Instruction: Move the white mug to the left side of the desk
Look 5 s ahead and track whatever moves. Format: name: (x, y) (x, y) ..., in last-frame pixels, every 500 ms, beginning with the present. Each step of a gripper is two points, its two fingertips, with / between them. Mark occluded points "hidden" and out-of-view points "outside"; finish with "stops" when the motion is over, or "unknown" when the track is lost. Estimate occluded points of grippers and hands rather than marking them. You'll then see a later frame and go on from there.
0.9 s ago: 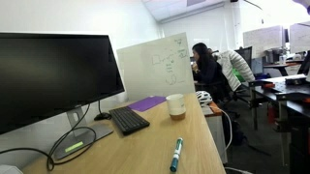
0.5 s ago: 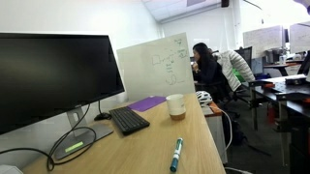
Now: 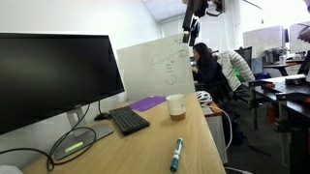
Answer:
white mug with brown base: (176, 107) (176, 107) (176, 107) (176, 107) (176, 107) (176, 107) (176, 107) (177, 107) (177, 106) (174, 106) (162, 108)
gripper: (191, 46)/(185, 42) (186, 66)/(176, 69) (185, 86)/(172, 91) (184, 87)/(170, 92) (178, 90)/(163, 95) (175, 93)/(160, 99) (176, 98)/(162, 104) (175, 105)/(164, 111) (172, 110)/(169, 111) (170, 110)/(169, 111) (155, 112)/(154, 112)

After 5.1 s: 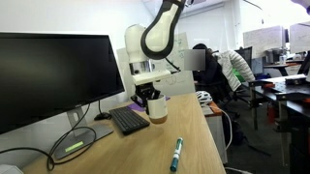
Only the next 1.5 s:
white mug with brown base: (157, 109) (144, 124) (143, 127) (143, 130)
gripper: (150, 113)/(148, 114) (135, 128)/(133, 129) (135, 137)/(132, 138) (135, 127)/(120, 131)

